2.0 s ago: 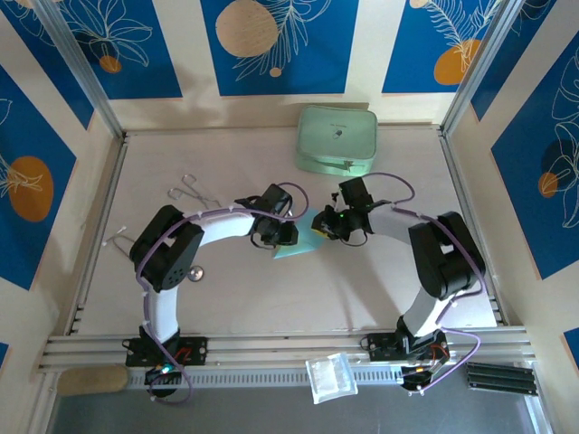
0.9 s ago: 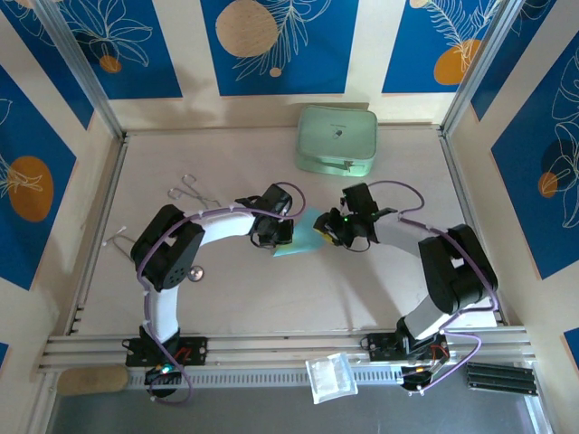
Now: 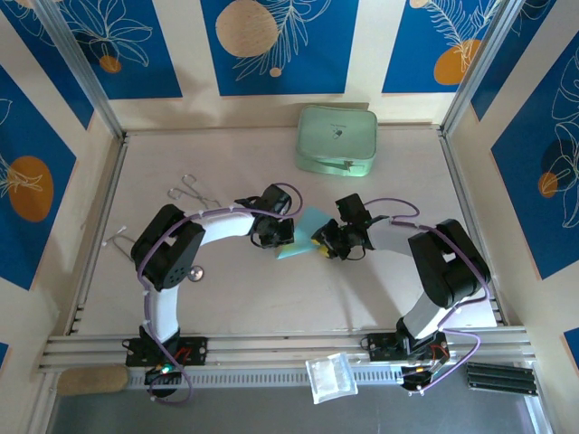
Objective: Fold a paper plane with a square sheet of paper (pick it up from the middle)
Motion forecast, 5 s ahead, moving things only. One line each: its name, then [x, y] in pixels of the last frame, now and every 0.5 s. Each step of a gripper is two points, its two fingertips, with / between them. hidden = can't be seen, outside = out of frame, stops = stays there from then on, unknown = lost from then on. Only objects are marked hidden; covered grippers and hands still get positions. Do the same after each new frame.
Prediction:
light blue folded paper: [306, 234] [304, 232] [304, 232] [305, 232] [309, 231] [315, 232] [319, 233] [321, 235] [323, 235] stops
robot's left gripper: [290, 242]/[290, 242] [290, 242]/[290, 242] [290, 242]/[290, 242] [289, 242]/[290, 242] [284, 223]/[299, 225] [301, 233]/[314, 248] [305, 242]/[314, 256] [307, 243]/[311, 249] [309, 246]/[311, 250] [311, 251]/[312, 253] [308, 249]/[309, 250]
robot's right gripper: [315, 242]/[321, 249] [313, 236]/[318, 242] [314, 232]/[316, 235] [317, 230]/[318, 231] [322, 228]/[322, 228] [328, 231]/[328, 231] [330, 231]/[330, 231] [331, 232]/[331, 233] [328, 235]/[336, 247] [326, 235]/[334, 247] [335, 223]/[345, 237]

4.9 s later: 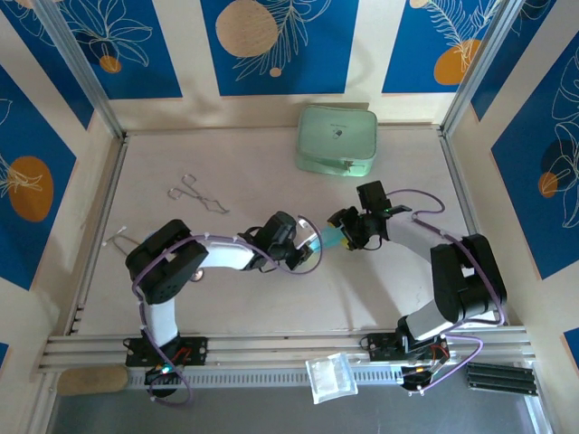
robot's right gripper: [333, 226]/[343, 239] [345, 216]/[356, 229] [342, 225]/[353, 235] [329, 231]/[339, 239] [326, 236]/[339, 243] [326, 238]/[338, 244] stops

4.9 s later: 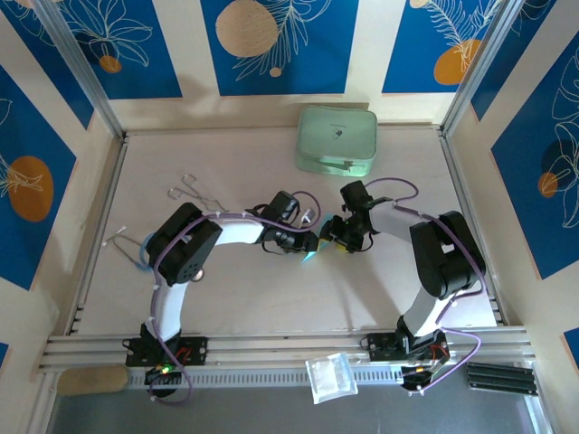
robot's left gripper: [315, 249]/[318, 249] [310, 252]/[314, 252] [308, 256]/[310, 255] [308, 256]/[310, 256] [308, 256]/[310, 256] [307, 254]/[312, 254] [306, 253]/[310, 252] [306, 254]/[309, 253] [306, 257]/[307, 257] stops

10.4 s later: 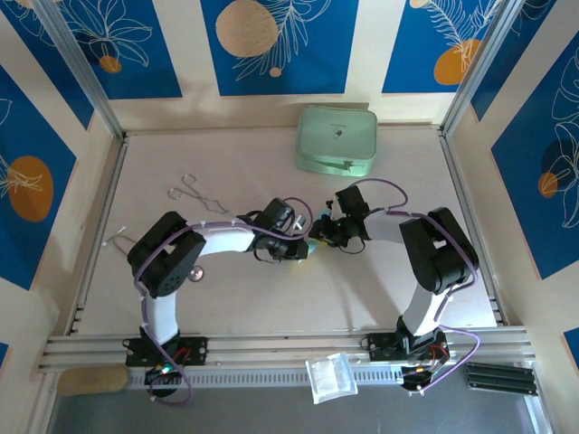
robot's left gripper: [305, 256]/[307, 256] [305, 251]/[306, 251] [304, 254]/[304, 254] [304, 254]/[304, 254] [304, 254]/[304, 254] [304, 254]/[305, 254] [314, 242]/[315, 242] [312, 246]/[313, 246] stops
robot's right gripper: [310, 237]/[316, 239] [309, 237]/[315, 239] [312, 229]/[322, 233] [323, 222]/[339, 227] [326, 225]/[340, 229] [330, 227]/[341, 230] [330, 227]/[341, 230] [331, 227]/[340, 230] [330, 221]/[335, 224] [320, 235]/[321, 235] [326, 236]/[327, 237]

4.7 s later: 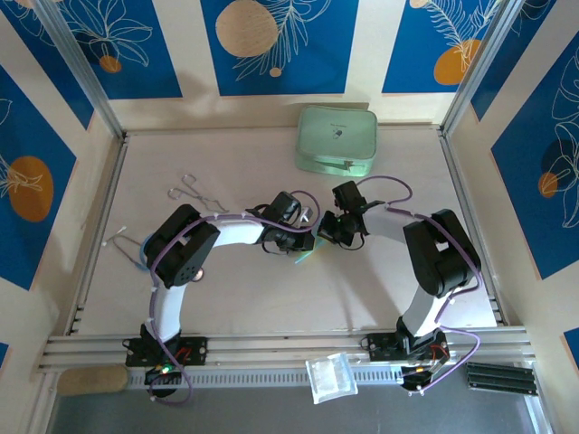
light blue folded paper: [318, 234] [319, 234] [318, 235] [313, 237] [307, 240] stops
robot's left gripper: [313, 249]/[313, 249] [313, 248]/[313, 248] [313, 248]/[313, 248] [303, 253]/[303, 253] [301, 254]/[301, 254] [301, 253]/[301, 253] [301, 253]/[301, 253] [301, 253]/[301, 253] [301, 253]/[301, 253] [307, 246]/[308, 246] [310, 245]/[310, 245]
robot's right gripper: [323, 235]/[323, 236] [329, 235]/[330, 235] [342, 225]/[344, 226] [327, 225]/[329, 226] [317, 222]/[319, 222] [316, 233]/[317, 234] [330, 223]/[331, 224] [336, 209]/[338, 210] [312, 235]/[314, 236] stops

